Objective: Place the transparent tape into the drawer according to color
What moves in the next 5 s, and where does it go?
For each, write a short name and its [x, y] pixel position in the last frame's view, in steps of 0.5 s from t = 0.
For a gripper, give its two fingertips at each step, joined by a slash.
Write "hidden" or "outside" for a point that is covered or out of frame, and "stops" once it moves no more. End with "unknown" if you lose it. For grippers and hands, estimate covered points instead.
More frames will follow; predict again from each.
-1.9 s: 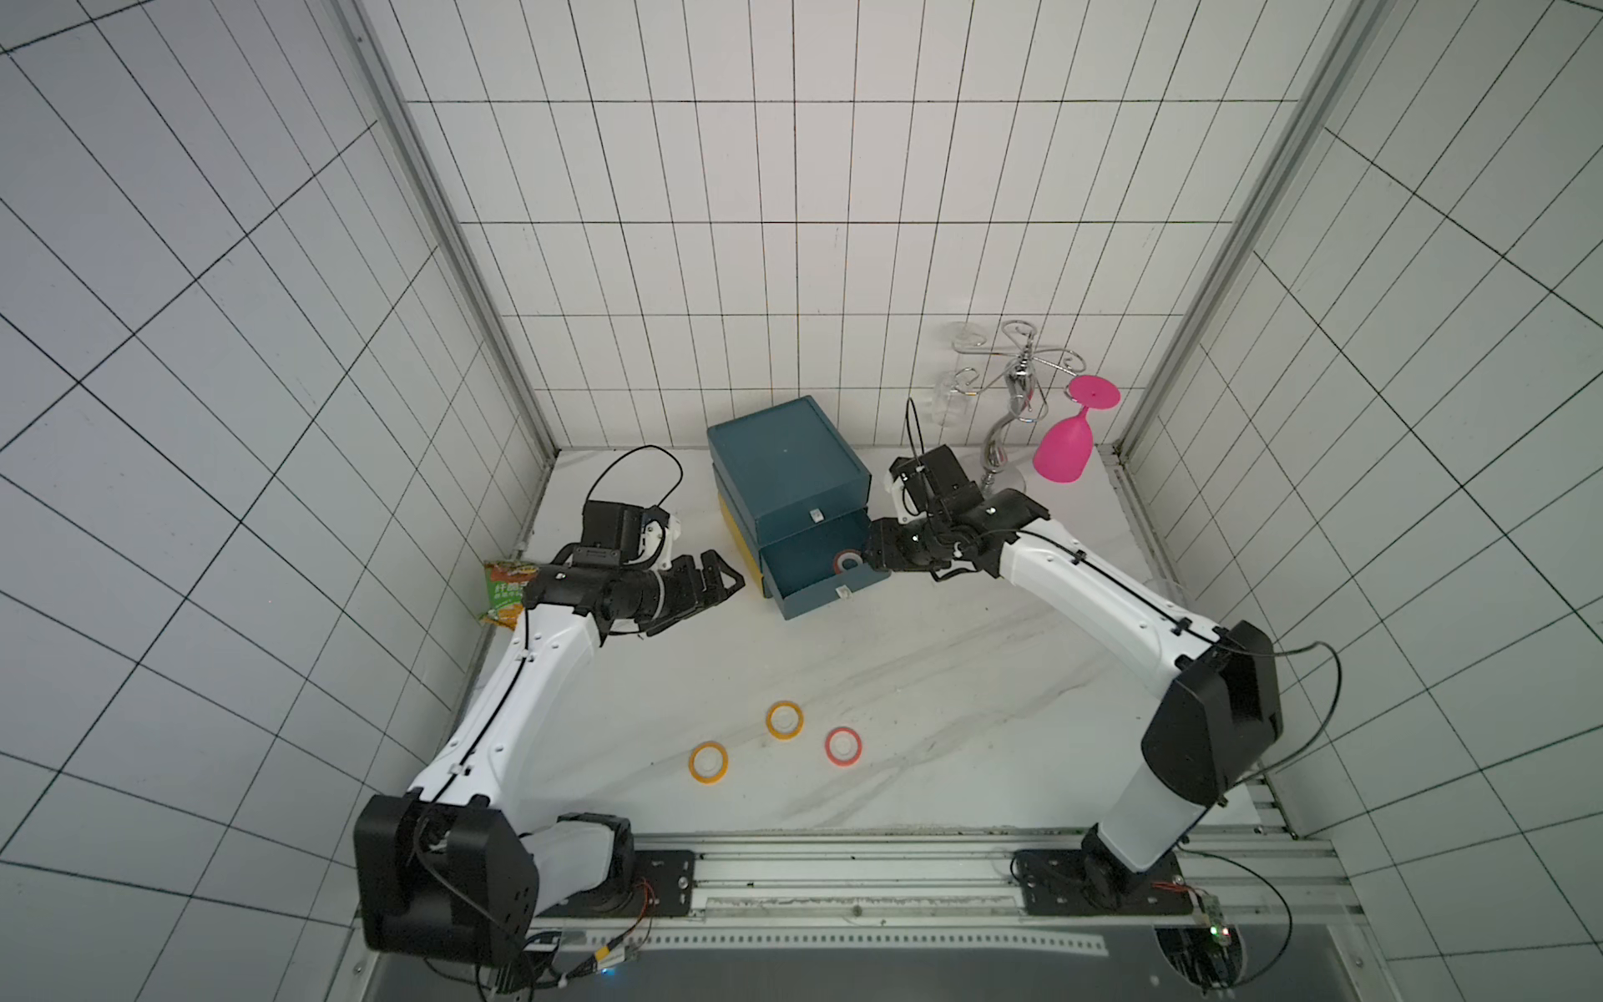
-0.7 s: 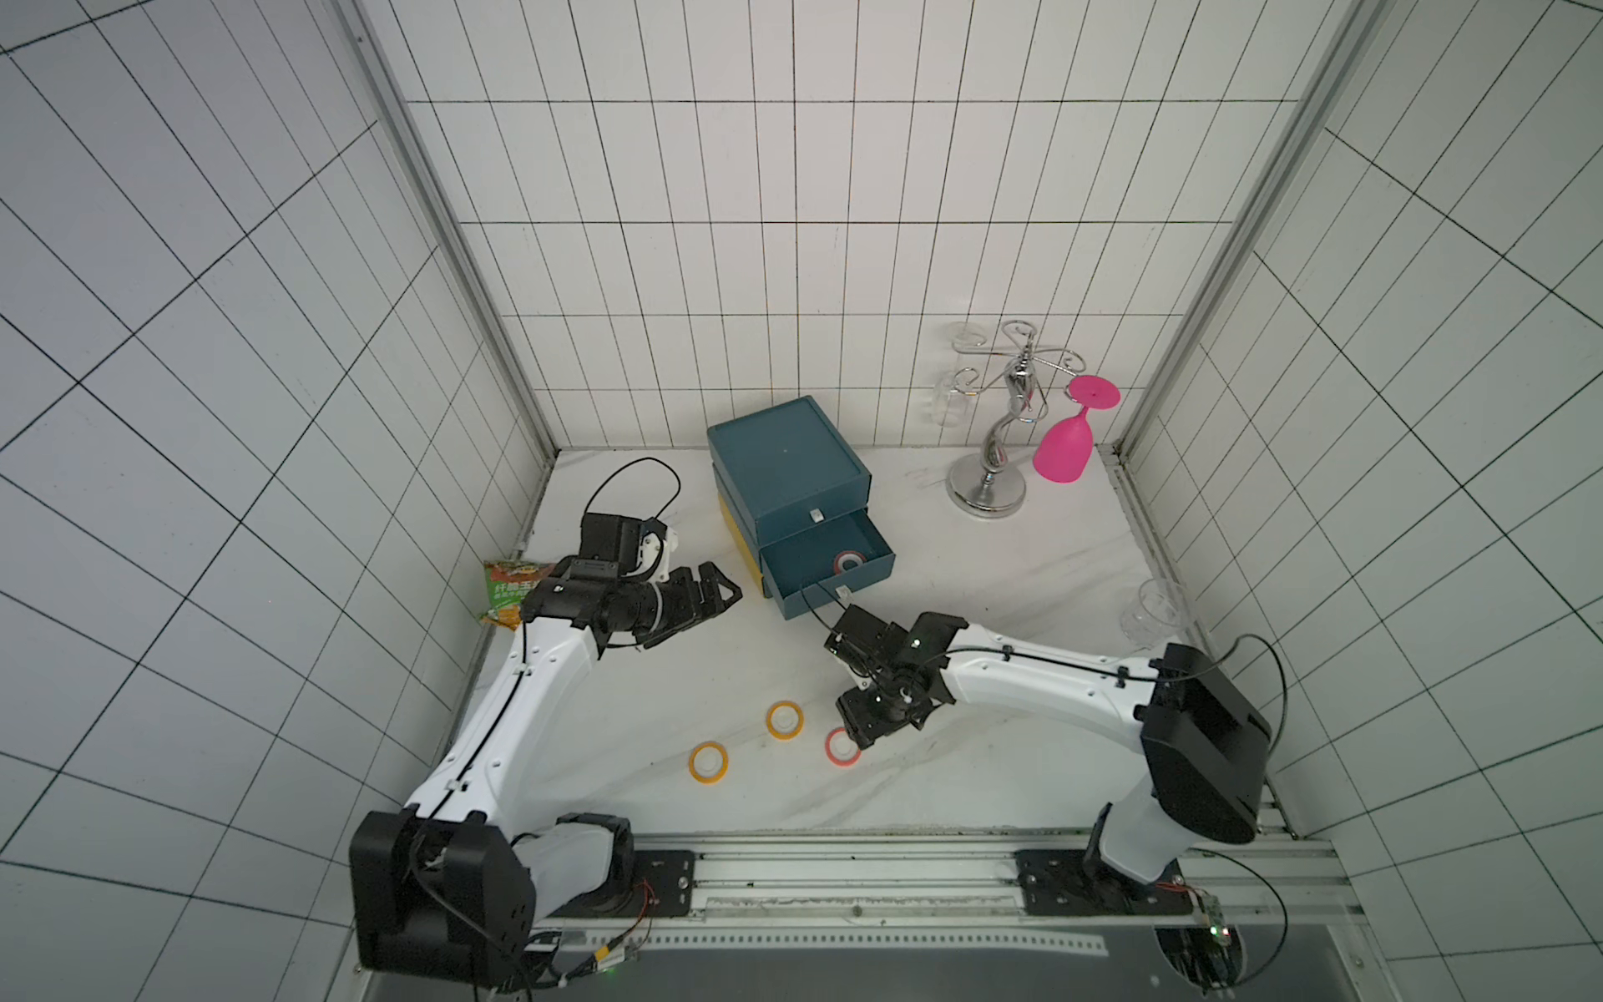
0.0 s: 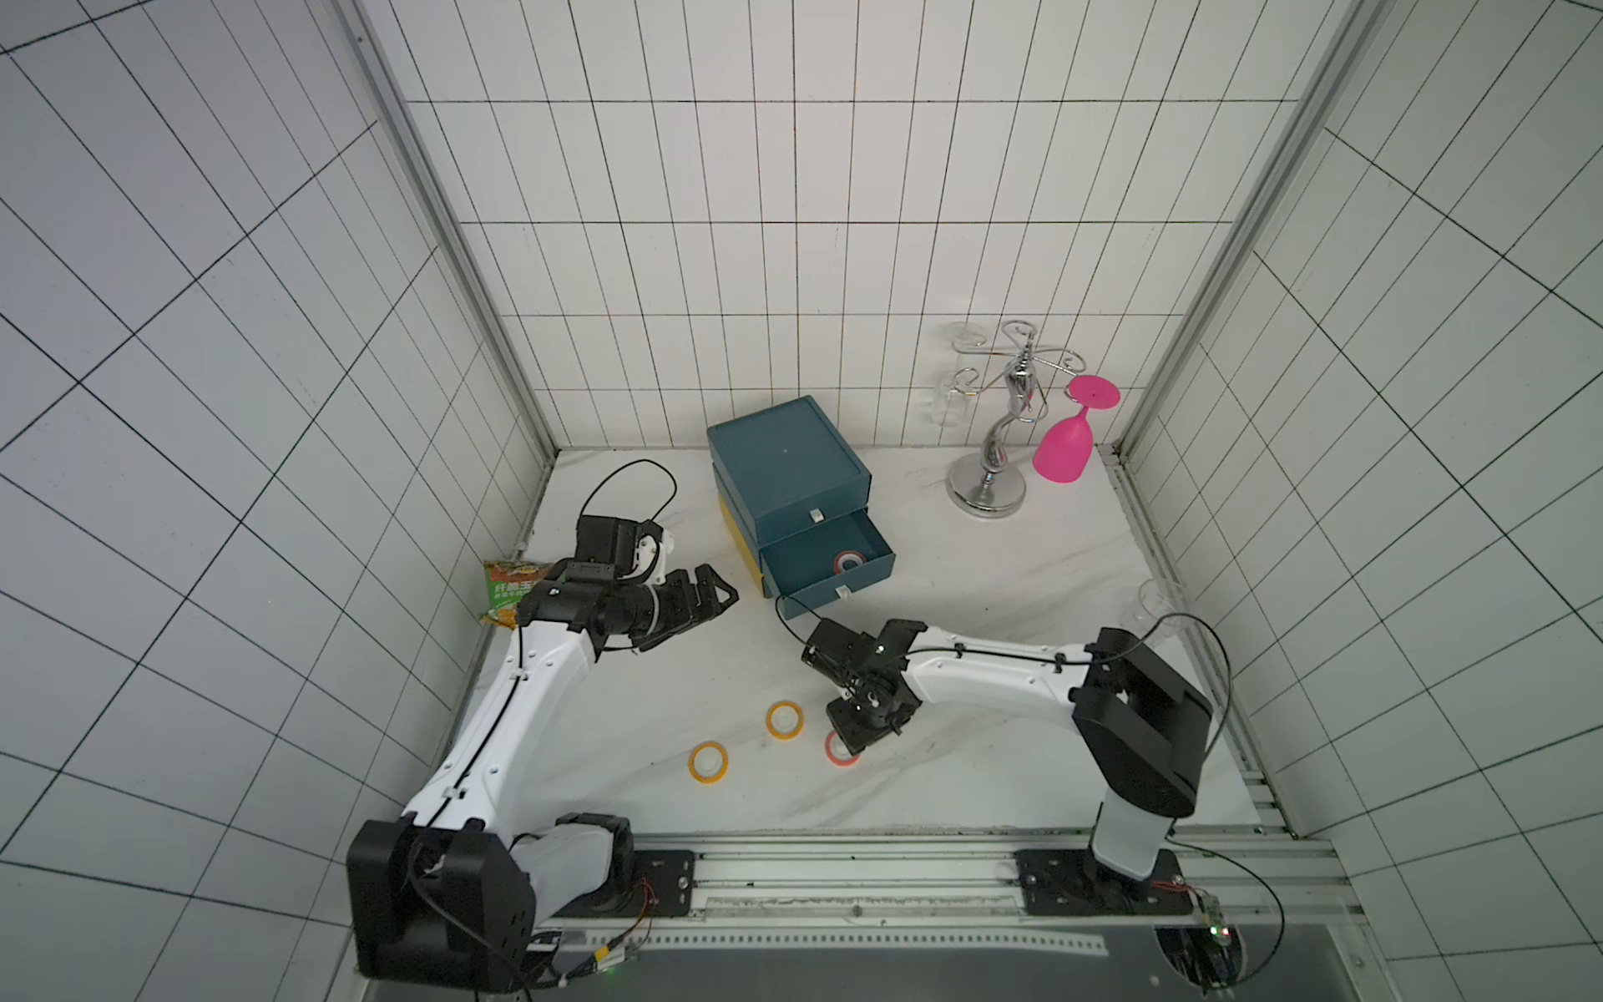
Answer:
red tape ring: [844, 744] [844, 744] [844, 744] [840, 731] [848, 647] [834, 593] [822, 559] [811, 571] stops
robot's left gripper: [686, 620]/[735, 596] [685, 621]/[735, 596] [685, 621]/[734, 596] [685, 621]/[734, 596] [684, 620]/[734, 596] [684, 615]/[733, 589] [684, 612]/[733, 586] [688, 572]/[736, 546] [707, 514]/[753, 488] [727, 492]/[766, 474] [733, 495]/[763, 483]
robot's right gripper: [846, 742]/[873, 726] [846, 748]/[865, 735] [851, 744]/[860, 738] [849, 733]/[858, 728] [859, 647]/[868, 644] [844, 556]/[853, 555] [833, 557]/[844, 556] [817, 552]/[854, 550] [819, 546]/[876, 542] [839, 588]/[894, 585] [838, 592]/[879, 589]

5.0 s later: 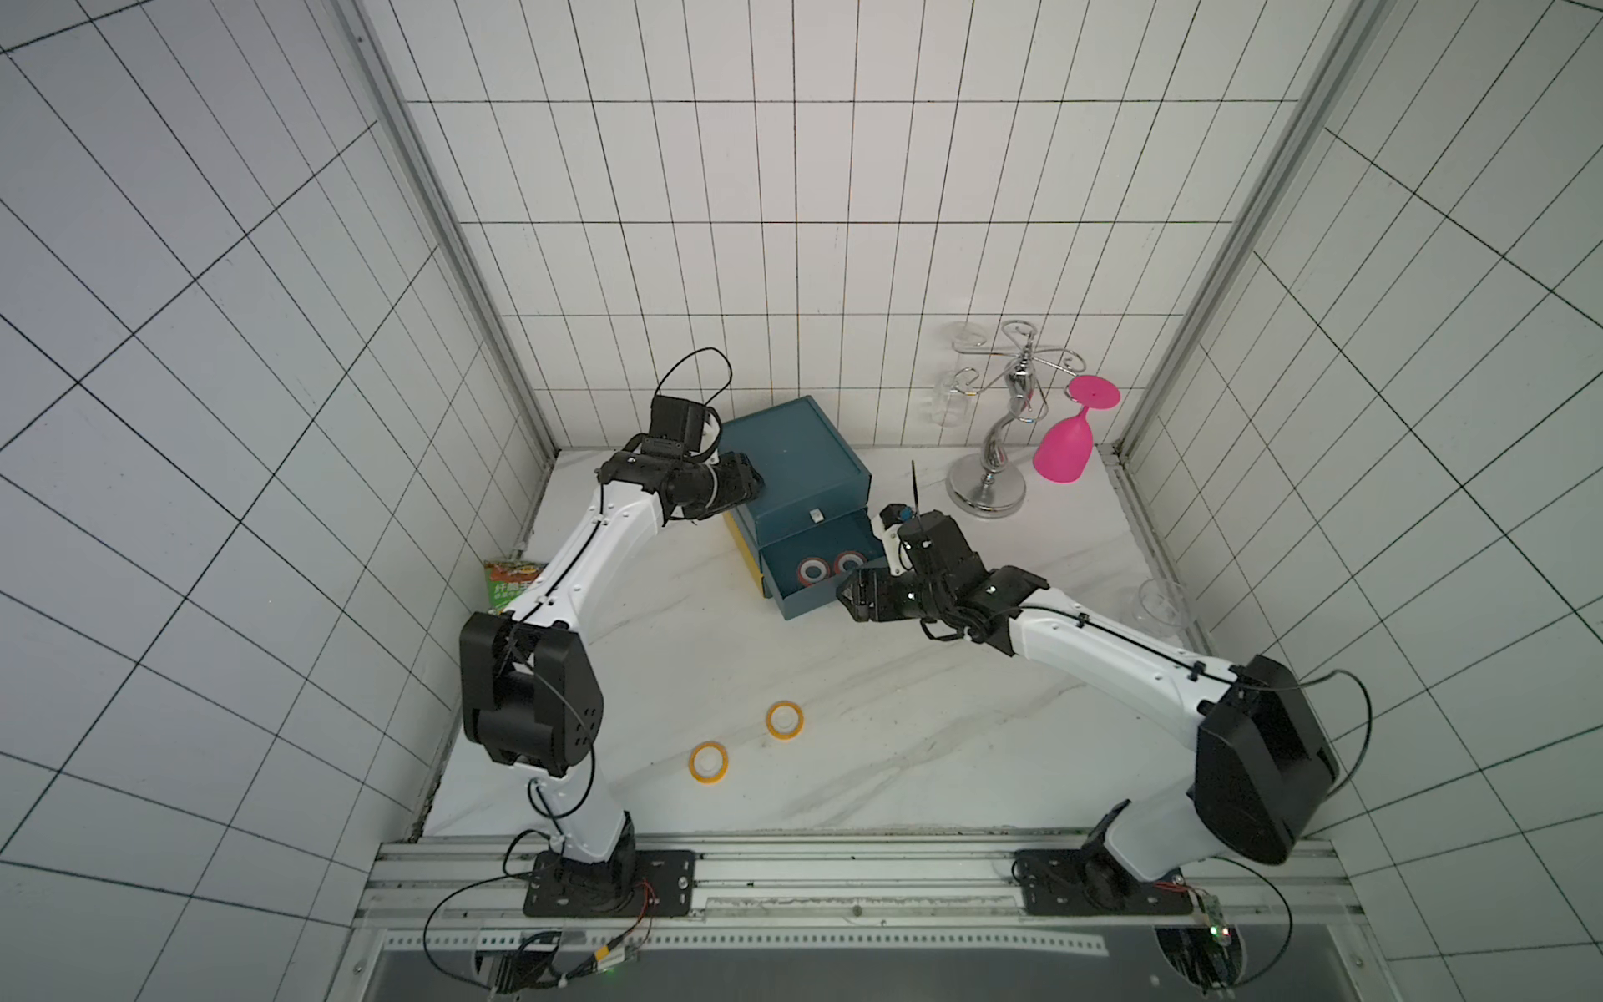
robot's right gripper: [838, 592]/[879, 589] [838, 584]/[860, 581] [834, 581]/[854, 578] [822, 562]/[841, 559] [816, 544]/[835, 542] [811, 538]/[830, 536] [814, 547]/[839, 547] [809, 559]/[830, 567] stops

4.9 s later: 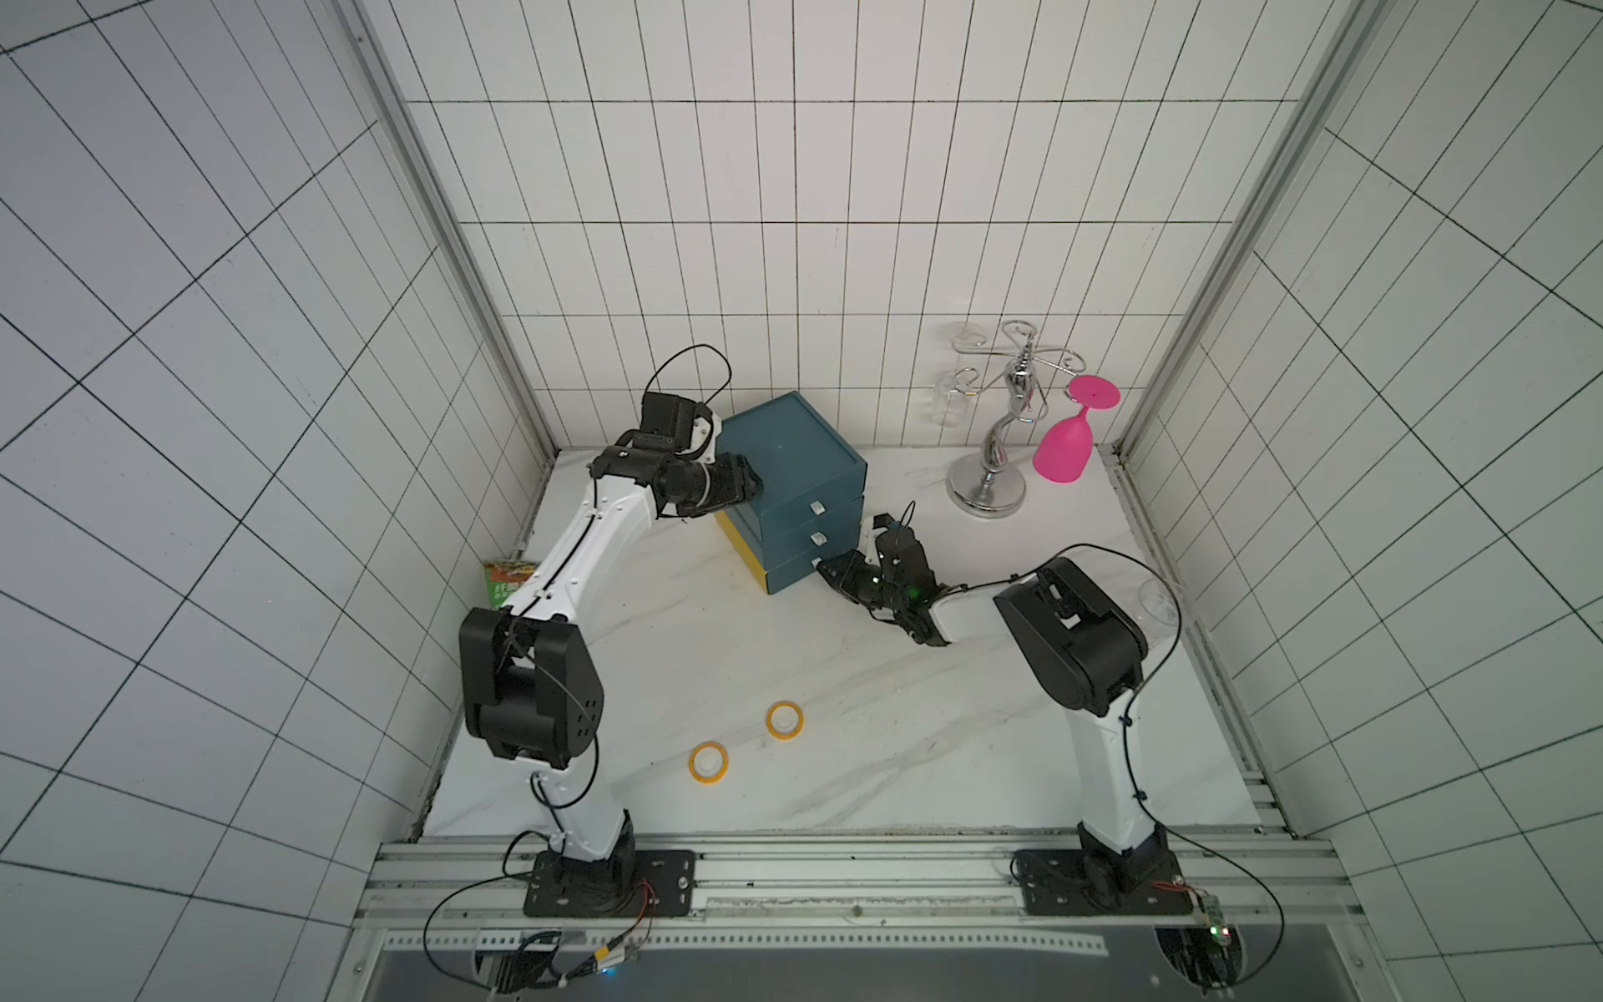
robot's left gripper: [729, 496]/[760, 486] [729, 496]/[760, 486] [729, 496]/[760, 487] [728, 496]/[760, 487] [722, 498]/[758, 488] [706, 518]/[757, 501] [677, 566]/[730, 543] [659, 631]/[712, 602] [651, 640]/[705, 609] stops
robot's right gripper: [820, 563]/[826, 567] [822, 563]/[823, 564] [833, 575]/[834, 575] [840, 598]/[841, 599] [845, 611]/[848, 613] [838, 627]/[867, 634] [803, 682]/[838, 671] [792, 711]/[825, 692] [786, 714]/[814, 694] [789, 722]/[810, 706] [799, 718]/[807, 713]

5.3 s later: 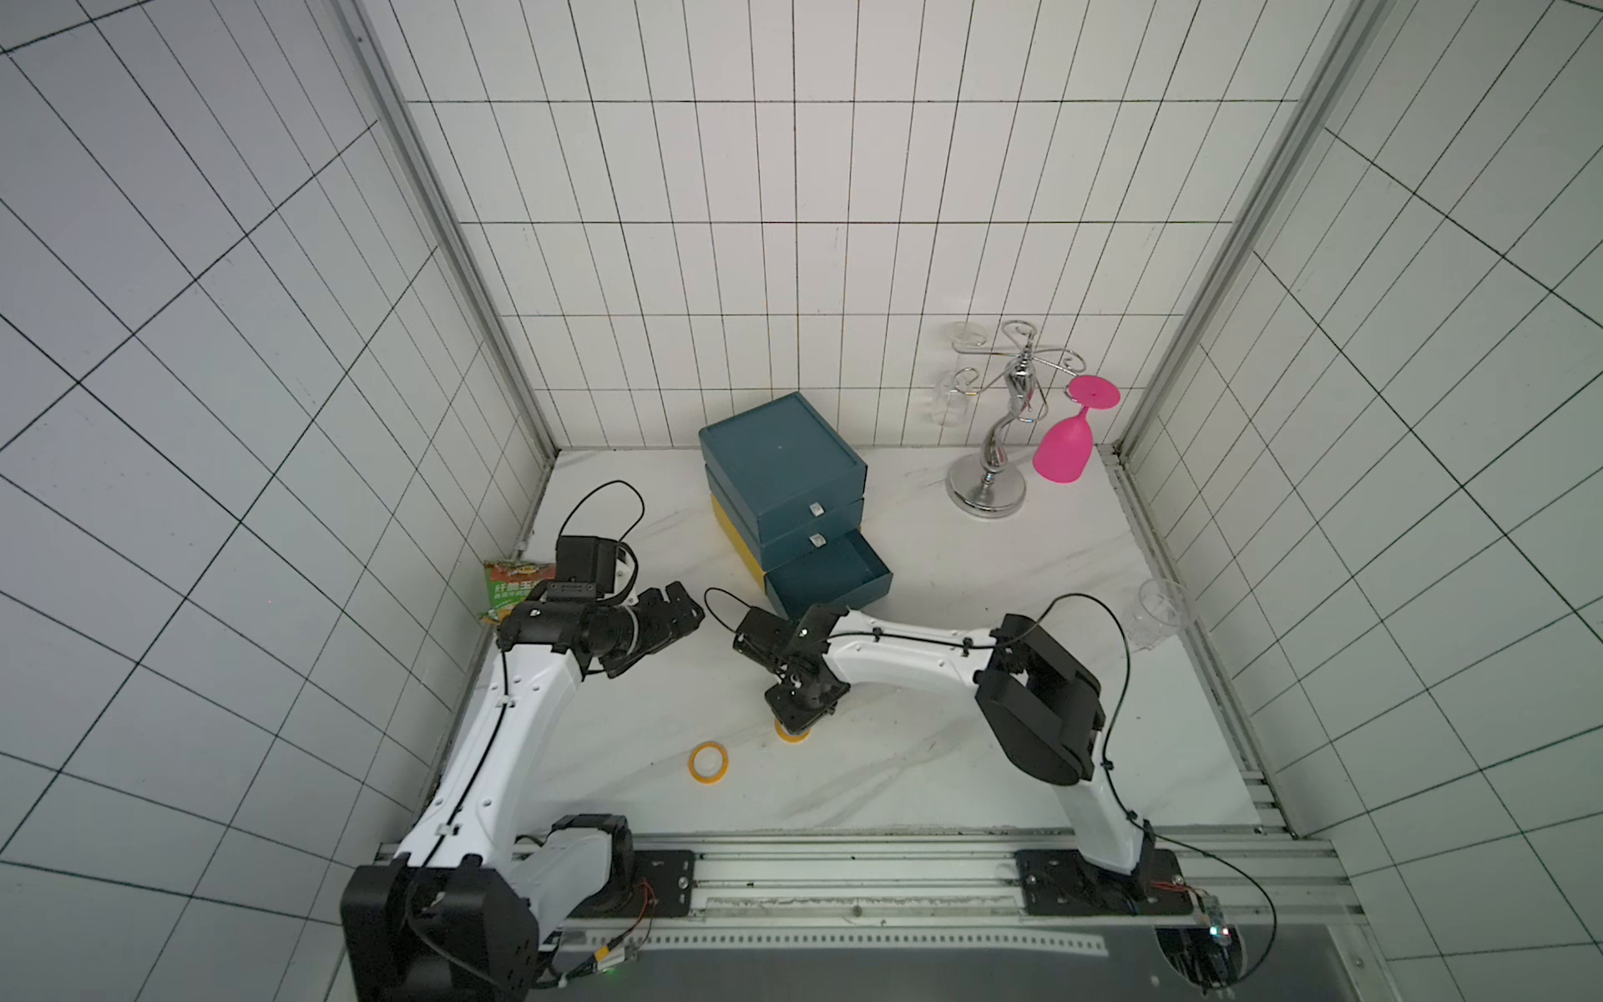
yellow tape ring: [792, 721] [824, 739] [829, 734] [829, 741] [829, 741] [832, 741] [834, 741] [845, 700] [855, 638] [888, 611] [922, 633]
robot's left gripper: [649, 646]/[701, 614] [656, 647]/[707, 615] [658, 647]/[709, 616] [659, 647]/[710, 616] [659, 648]/[710, 617] [659, 648]/[710, 618] [659, 648]/[710, 618] [659, 648]/[710, 618] [659, 650]/[710, 620] [673, 670]/[726, 642] [674, 699]/[729, 666]
robot's right gripper: [801, 715]/[808, 709] [835, 654]/[837, 653] [831, 688]/[856, 678] [829, 726]/[854, 711] [831, 737]/[853, 723] [838, 741]/[850, 733] [840, 738]/[848, 732] [848, 704]/[857, 699] [875, 621]/[884, 620] [878, 562]/[880, 562] [883, 575]/[917, 576]

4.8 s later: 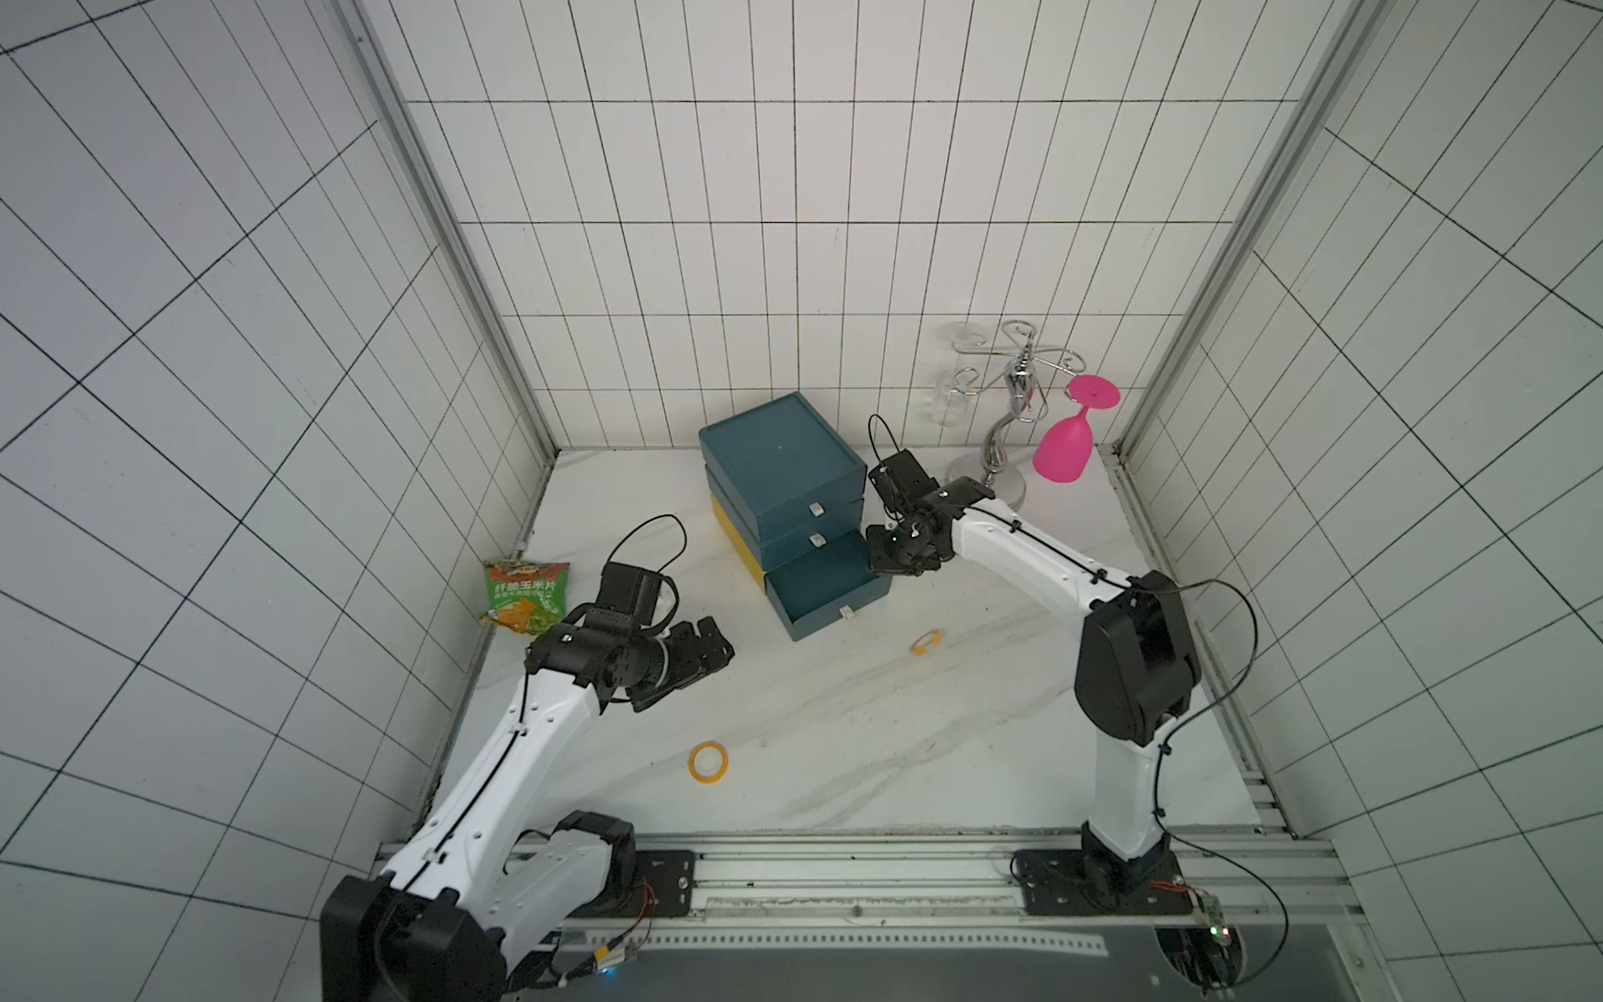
yellow tape ring: [927, 641] [914, 621] [920, 628] [923, 633] [925, 636] [927, 639] [924, 636] [927, 631] [941, 624] [947, 615] [923, 610]
robot's right gripper: [877, 563]/[891, 563] [902, 606]/[939, 606] [911, 616]/[942, 615] [922, 642]/[949, 641] [929, 643]/[945, 642] [933, 643]/[943, 642] [934, 642]/[943, 642] [931, 625]/[940, 625] [925, 600]/[932, 600] [923, 580]/[942, 582] [919, 615]/[956, 617]

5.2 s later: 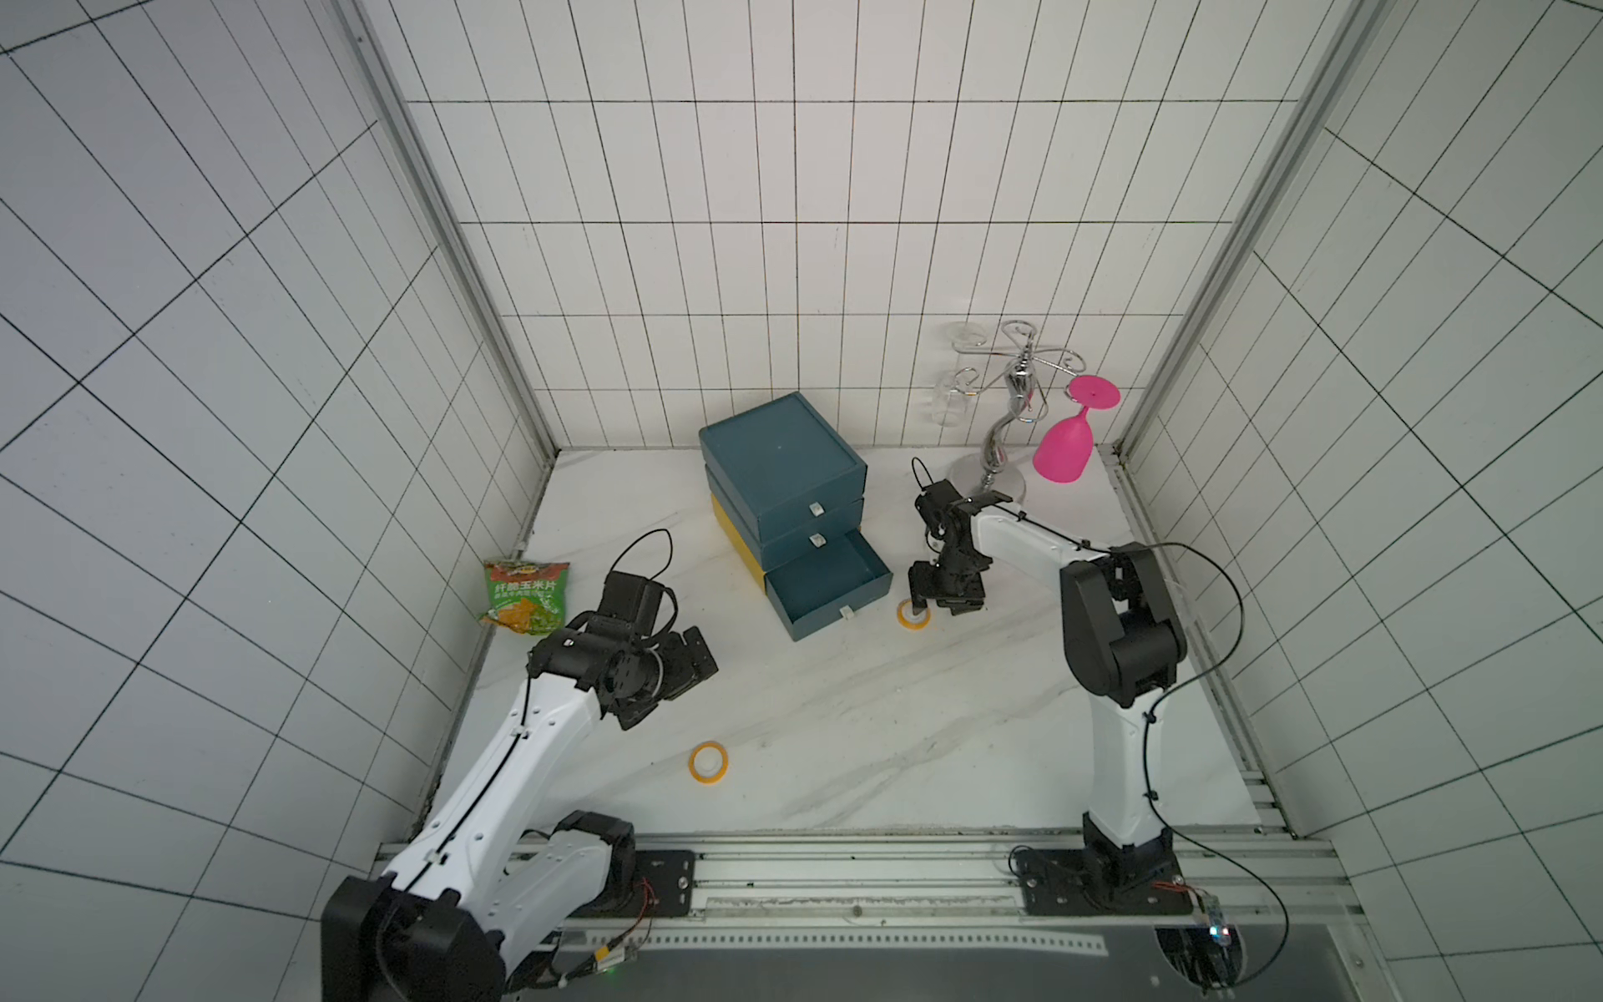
yellow tape ring: [914, 611] [917, 624] [908, 595] [900, 567] [892, 539] [863, 546] [827, 547] stops
robot's left gripper: [657, 700]/[713, 664] [654, 699]/[710, 662] [653, 698]/[708, 660] [652, 698]/[707, 660] [651, 696]/[706, 659] [651, 695]/[706, 658] [659, 706]/[715, 670] [685, 739]/[743, 715] [706, 749]/[751, 736] [713, 757]/[752, 747] [716, 762]/[742, 757]
robot's right gripper: [914, 612]/[950, 613] [926, 627]/[934, 626] [931, 632]/[939, 632] [930, 613]/[939, 613] [900, 540]/[908, 540] [873, 561]/[878, 561] [862, 565]/[886, 565] [875, 595]/[914, 594] [883, 612]/[924, 613] stops

